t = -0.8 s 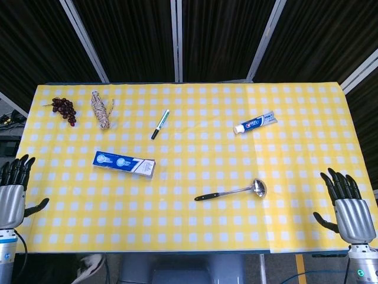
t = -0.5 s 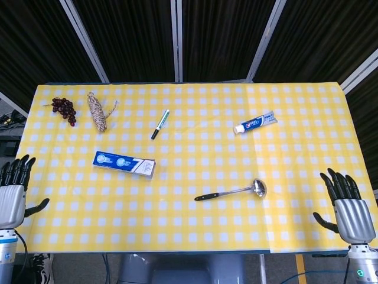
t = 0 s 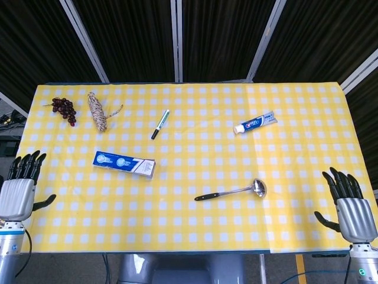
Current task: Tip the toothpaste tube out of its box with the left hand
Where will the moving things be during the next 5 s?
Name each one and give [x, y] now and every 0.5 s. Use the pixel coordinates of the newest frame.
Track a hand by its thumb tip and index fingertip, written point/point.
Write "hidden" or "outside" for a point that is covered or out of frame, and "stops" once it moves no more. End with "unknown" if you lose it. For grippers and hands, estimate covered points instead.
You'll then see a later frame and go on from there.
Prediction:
blue and white toothpaste box: [124, 164] [124, 164] [124, 164] [124, 164] [124, 167] [122, 159] [111, 135] [103, 115] [103, 109] [109, 140] [135, 142]
left robot hand: [55, 195]/[45, 154] [71, 183]/[75, 143] [94, 175]/[104, 143] [110, 175]/[119, 147] [116, 174]/[125, 151] [117, 168]/[123, 145] [109, 144]/[119, 126] [105, 126]/[118, 113] [108, 123]/[122, 109] [104, 149]/[114, 127] [95, 179]/[97, 139]
right robot hand: [315, 212]/[323, 172] [316, 212]/[325, 172] [321, 209]/[332, 169] [324, 208]/[336, 167] [325, 208]/[337, 167] [324, 208]/[336, 168] [326, 208]/[340, 167] [327, 208]/[342, 167] [327, 208]/[342, 167] [325, 208]/[340, 167] [322, 209]/[335, 169]

